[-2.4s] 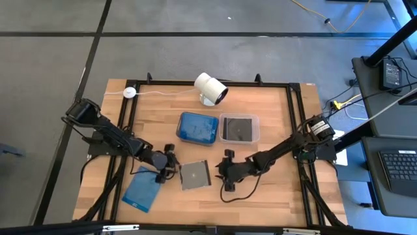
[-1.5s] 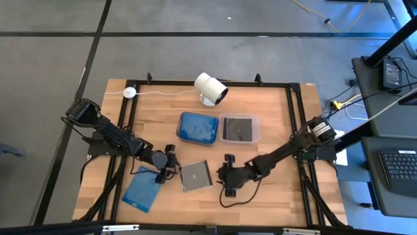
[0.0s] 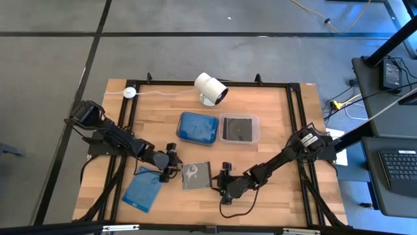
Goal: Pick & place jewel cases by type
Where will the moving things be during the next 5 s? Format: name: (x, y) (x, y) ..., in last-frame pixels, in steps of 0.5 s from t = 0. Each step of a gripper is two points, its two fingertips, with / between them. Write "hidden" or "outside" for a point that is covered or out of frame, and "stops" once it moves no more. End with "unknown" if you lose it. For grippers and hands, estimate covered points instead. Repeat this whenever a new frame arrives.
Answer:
robot's right gripper: (212, 187)/(212, 178) (210, 185)/(210, 176) (209, 186)/(209, 178) (207, 189)/(207, 180) (205, 190)/(204, 181) (203, 189)/(202, 180) (201, 187)/(199, 179) (198, 179)/(197, 171) (199, 179)/(199, 171) (198, 181)/(198, 173) (199, 184)/(198, 175)

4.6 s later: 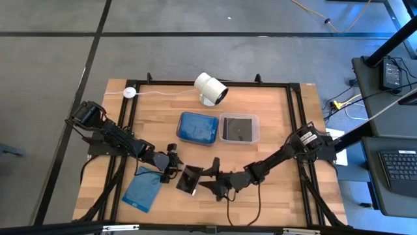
clear jewel case with black tray: (190, 180) (190, 180) (191, 180) (192, 181) (192, 182) (193, 182) (193, 179) (199, 171) (211, 161) (206, 165) (205, 171)
robot's right gripper: (198, 183)/(197, 175) (199, 184)/(198, 175) (200, 184)/(199, 175) (201, 183)/(200, 177) (202, 187)/(201, 183) (203, 188)/(202, 185) (203, 186)/(203, 184) (208, 181)/(209, 179) (219, 173)/(219, 172) (215, 179)/(214, 179) (215, 183)/(214, 183)

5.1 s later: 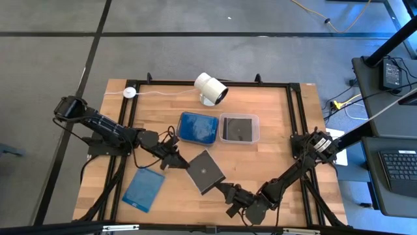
clear jewel case with black tray: (205, 172) (201, 173) (199, 174) (198, 174) (198, 174) (200, 173) (202, 170) (204, 167) (203, 157) (202, 157) (200, 166)
robot's left gripper: (189, 165)/(188, 168) (188, 167)/(187, 170) (188, 167)/(187, 169) (187, 168)/(187, 169) (188, 168)/(187, 169) (188, 168)/(187, 168) (190, 163)/(189, 164) (191, 161)/(190, 162) (193, 151)/(193, 153) (190, 150)/(189, 152) (191, 161)/(191, 164)
robot's right gripper: (215, 183)/(214, 183) (211, 184)/(210, 185) (210, 184)/(209, 184) (210, 184)/(209, 185) (210, 186)/(209, 185) (215, 184)/(218, 177) (229, 176)/(238, 165) (225, 185)/(224, 172) (222, 171)/(224, 159) (217, 176)/(216, 162) (212, 170)/(212, 155)

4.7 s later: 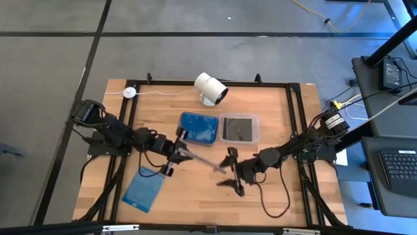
clear jewel case with black tray: (202, 161) (199, 170) (196, 173) (194, 177) (194, 179) (194, 179) (195, 177) (195, 175) (196, 174) (203, 149) (210, 141)
robot's left gripper: (194, 155)/(193, 157) (191, 161)/(190, 164) (190, 164)/(189, 166) (188, 165)/(187, 168) (187, 166)/(186, 169) (187, 166)/(187, 169) (188, 166)/(187, 169) (188, 166)/(187, 170) (196, 158)/(195, 169) (194, 150)/(194, 160) (192, 151)/(192, 160)
robot's right gripper: (216, 186)/(214, 172) (212, 175)/(210, 159) (197, 165)/(197, 149) (189, 167)/(191, 155) (192, 172)/(193, 160) (192, 169)/(193, 163) (192, 168)/(192, 165) (192, 167)/(192, 164) (192, 164)/(193, 162) (210, 149)/(211, 147) (220, 140)/(222, 139)

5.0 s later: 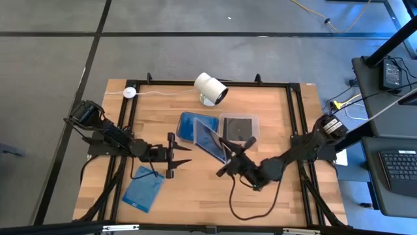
clear jewel case with black tray: (210, 141) (189, 137) (210, 132) (228, 128) (237, 129) stops
robot's left gripper: (192, 151)/(192, 160) (191, 162)/(189, 171) (190, 164)/(189, 173) (190, 164)/(189, 173) (190, 164)/(189, 172) (190, 164)/(189, 173) (190, 164)/(189, 173) (190, 164)/(189, 173) (190, 165)/(188, 174) (184, 175)/(182, 183) (175, 189)/(171, 199)
robot's right gripper: (220, 140)/(222, 139) (199, 137)/(200, 135) (231, 136)/(231, 134) (248, 136)/(248, 134) (254, 124)/(254, 123) (260, 128)/(260, 126) (259, 128)/(259, 126) (260, 125)/(260, 121) (249, 123)/(250, 118) (200, 145)/(200, 139) (204, 175)/(202, 169)

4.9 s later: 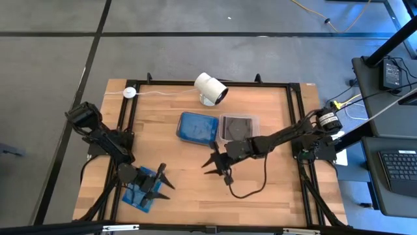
translucent blue case: (143, 189) (143, 189) (148, 189) (154, 190) (172, 181) (177, 179) (177, 178) (179, 179) (181, 180) (183, 180) (186, 182)
robot's left gripper: (176, 188)/(172, 197) (170, 188)/(166, 197) (146, 184)/(146, 192) (153, 183)/(152, 192) (179, 174)/(179, 182) (168, 169)/(169, 177) (161, 172)/(162, 180) (169, 177)/(170, 183) (171, 174)/(172, 181) stops

